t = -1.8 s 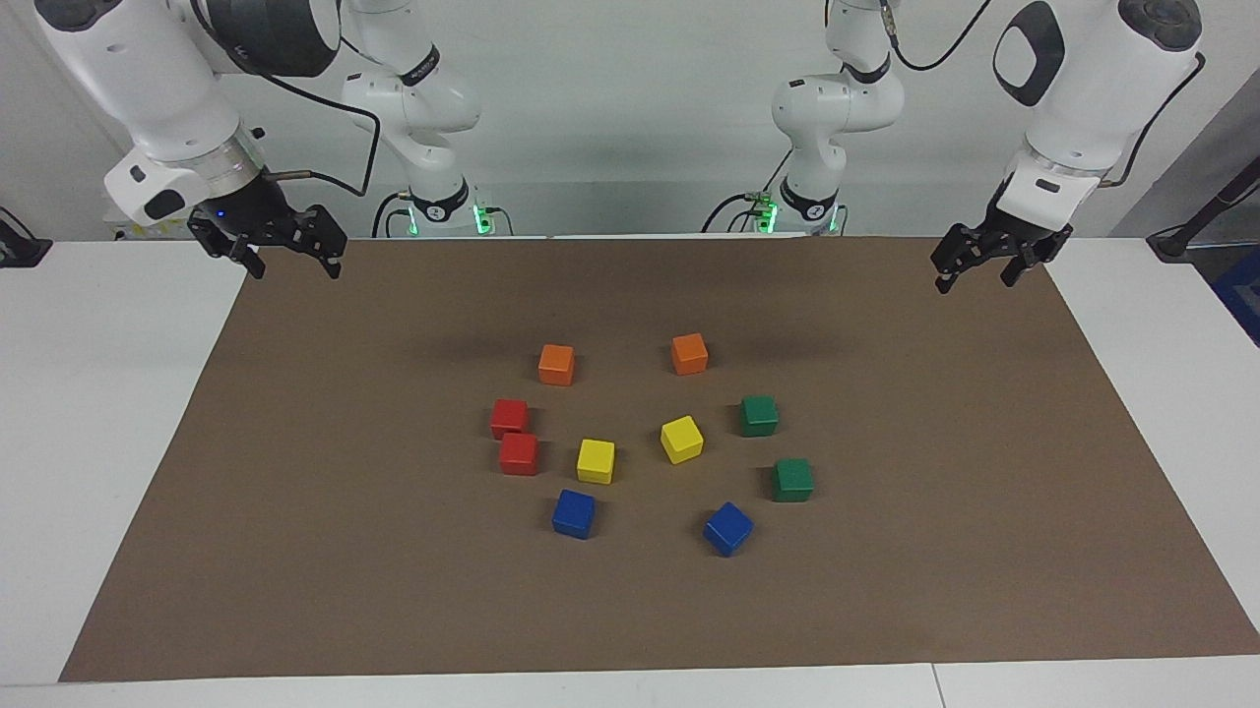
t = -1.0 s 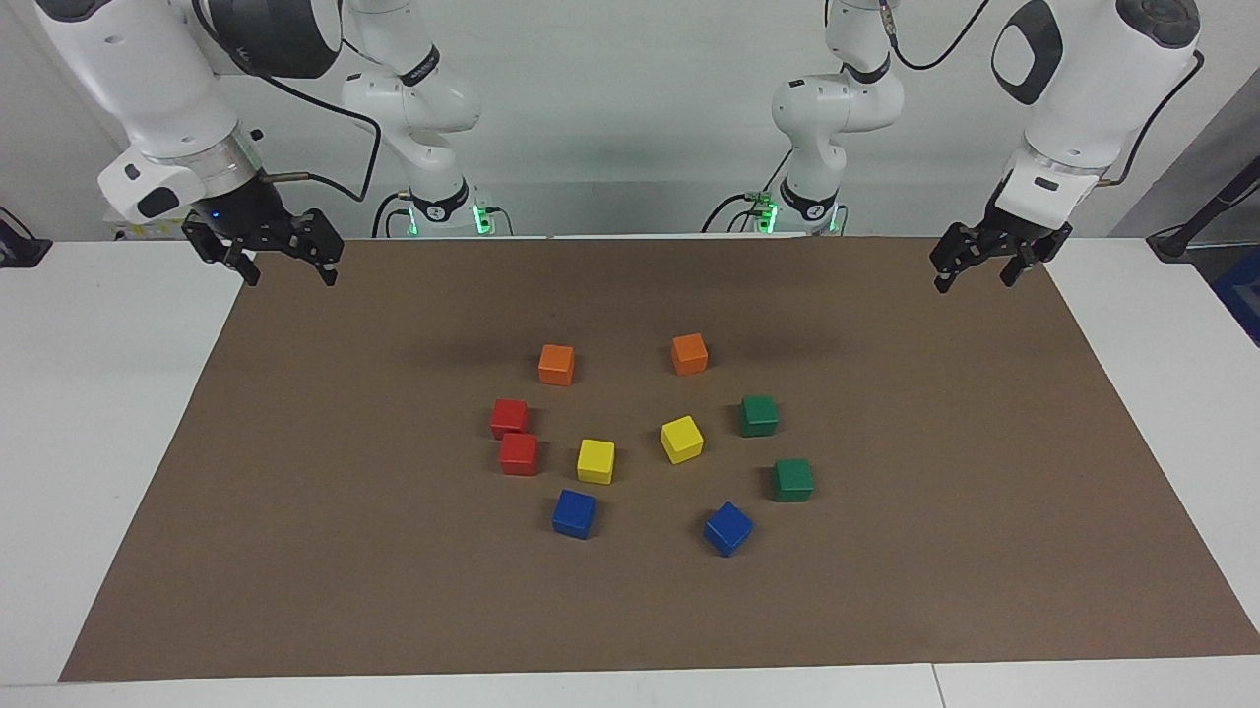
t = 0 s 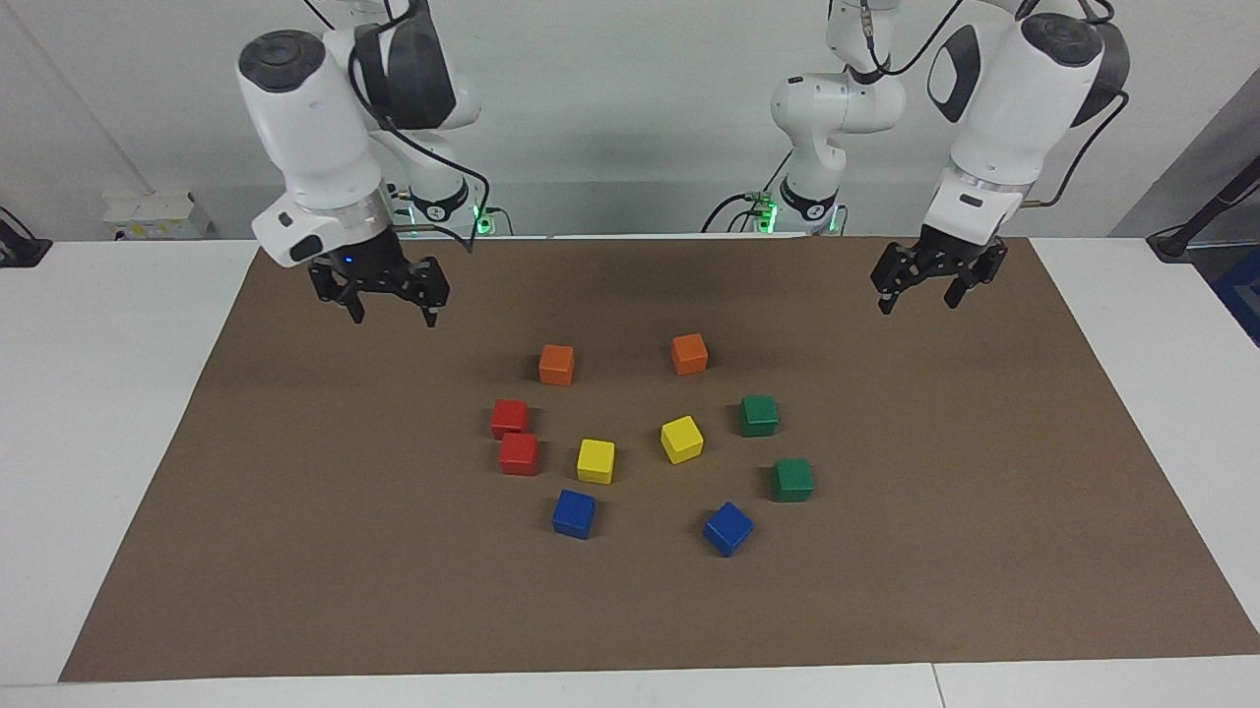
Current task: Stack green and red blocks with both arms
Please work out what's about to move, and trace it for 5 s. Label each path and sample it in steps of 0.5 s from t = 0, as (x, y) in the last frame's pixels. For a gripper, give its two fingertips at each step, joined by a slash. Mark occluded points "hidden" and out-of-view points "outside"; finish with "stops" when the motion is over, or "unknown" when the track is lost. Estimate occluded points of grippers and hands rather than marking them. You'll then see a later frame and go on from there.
red block: (510, 419) (510, 419) (510, 419) (510, 419) (510, 419) (509, 419) (495, 421) (437, 431) (370, 444) (367, 437) (368, 428)
green block: (758, 415) (758, 415) (758, 415) (758, 415) (758, 415) (759, 416) (808, 416) (931, 406) (1005, 401) (1002, 408) (999, 414)
robot's left gripper: (890, 309)/(951, 302) (819, 368)/(876, 363) (781, 406)/(836, 404) (746, 422)/(798, 420) (742, 425)/(793, 422) (740, 427)/(780, 424) (762, 432)/(792, 429) (929, 418)/(959, 413) (992, 407)/(1022, 405) (984, 418)/(1013, 416) (983, 419)/(1017, 418)
robot's right gripper: (359, 318)/(426, 322) (428, 371)/(488, 377) (463, 401)/(519, 410) (468, 412)/(522, 421) (479, 410)/(531, 418) (481, 410)/(533, 417) (490, 419)/(521, 424) (417, 433)/(450, 434) (350, 442)/(384, 440) (351, 434)/(383, 432) (352, 426)/(384, 425)

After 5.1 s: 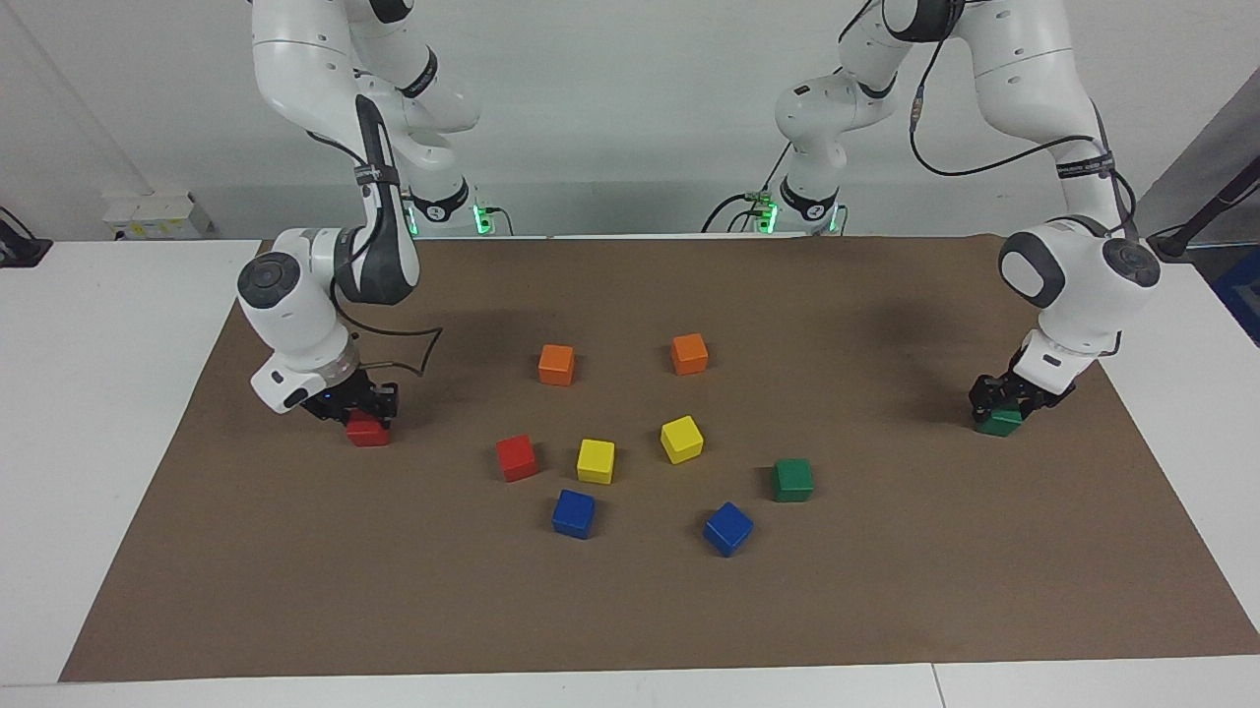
red block: (516, 458) (516, 458) (516, 458) (516, 458) (516, 458) (516, 458) (503, 459) (459, 453) (365, 434) (329, 425) (344, 418)
green block: (791, 480) (791, 480) (791, 480) (791, 480) (791, 480) (791, 480) (785, 480) (795, 479) (892, 457) (1008, 422) (1021, 413)
robot's left gripper: (982, 419)/(1020, 417) (984, 420)/(1036, 417) (935, 433)/(994, 429) (799, 458)/(855, 451) (785, 487)/(838, 479) (780, 493)/(834, 486) (776, 495)/(824, 489) (765, 490)/(795, 486) (876, 471)/(909, 464) (1004, 421)/(1039, 425) (1012, 416)/(1046, 421)
robot's right gripper: (352, 427)/(384, 425) (339, 425)/(395, 423) (413, 413)/(472, 415) (484, 424)/(541, 426) (487, 445)/(544, 439) (490, 455)/(547, 447) (498, 461)/(534, 455) (440, 457)/(474, 454) (346, 426)/(381, 426) (310, 425)/(345, 425) (329, 421)/(363, 420)

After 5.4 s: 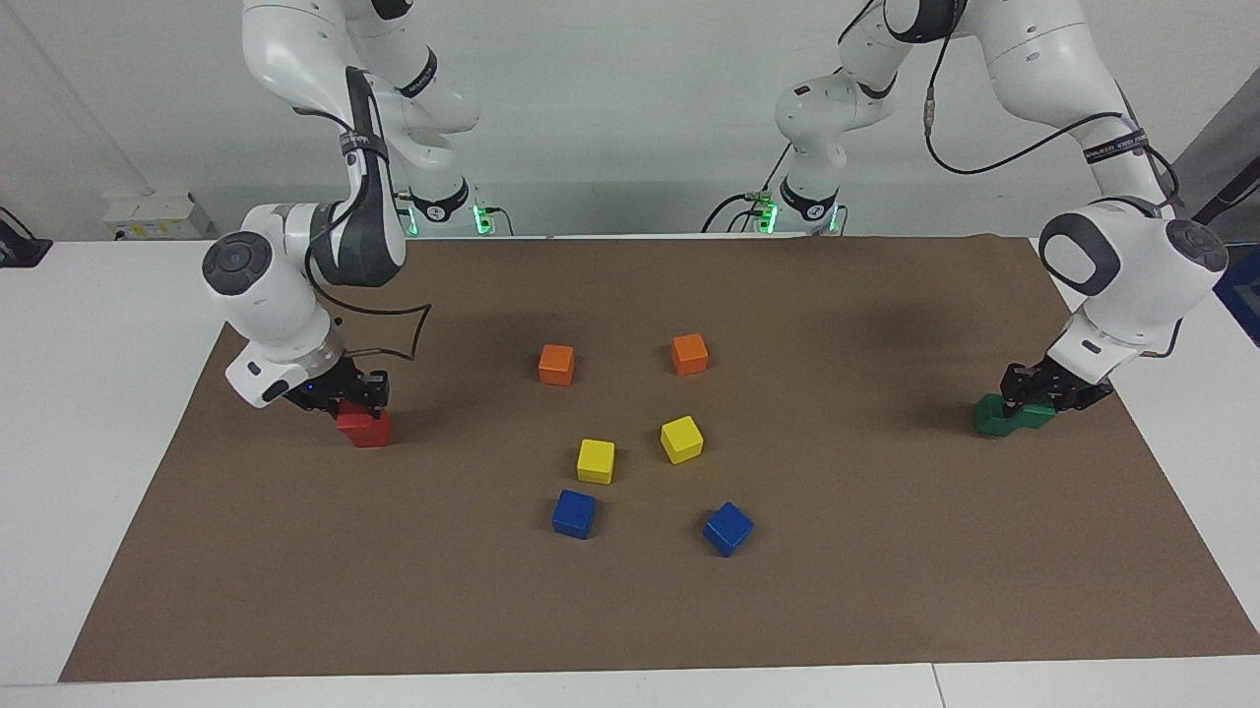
robot's left gripper: (1011, 413)/(1044, 417) (1003, 413)/(1034, 416) (1002, 413)/(1034, 417) (993, 410)/(1043, 415) (1015, 399)/(1074, 406) (1029, 354)/(1090, 355) (998, 310)/(1056, 306) (972, 306)/(1028, 300) (964, 306)/(1022, 300) (972, 302)/(1033, 294) (978, 296)/(1039, 289)
robot's right gripper: (340, 416)/(374, 414) (342, 413)/(376, 411) (339, 412)/(373, 411) (337, 417)/(371, 415) (339, 414)/(373, 412) (339, 411)/(373, 410) (339, 411)/(373, 409) (329, 411)/(378, 409) (323, 410)/(382, 408) (322, 410)/(380, 408) (318, 372)/(383, 371)

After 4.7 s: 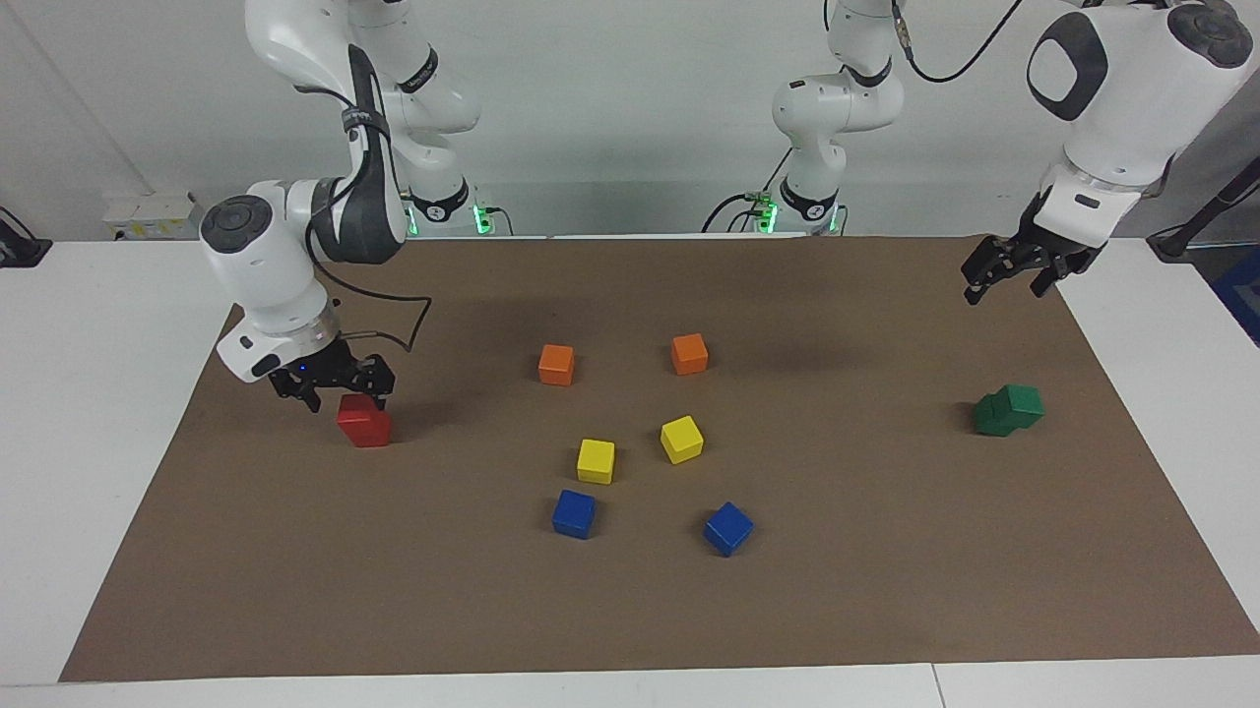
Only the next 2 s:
robot's right gripper: (318, 408)/(379, 406) (313, 330)/(380, 329) (289, 271)/(361, 271) (279, 281)/(351, 281) (279, 282)/(351, 282)

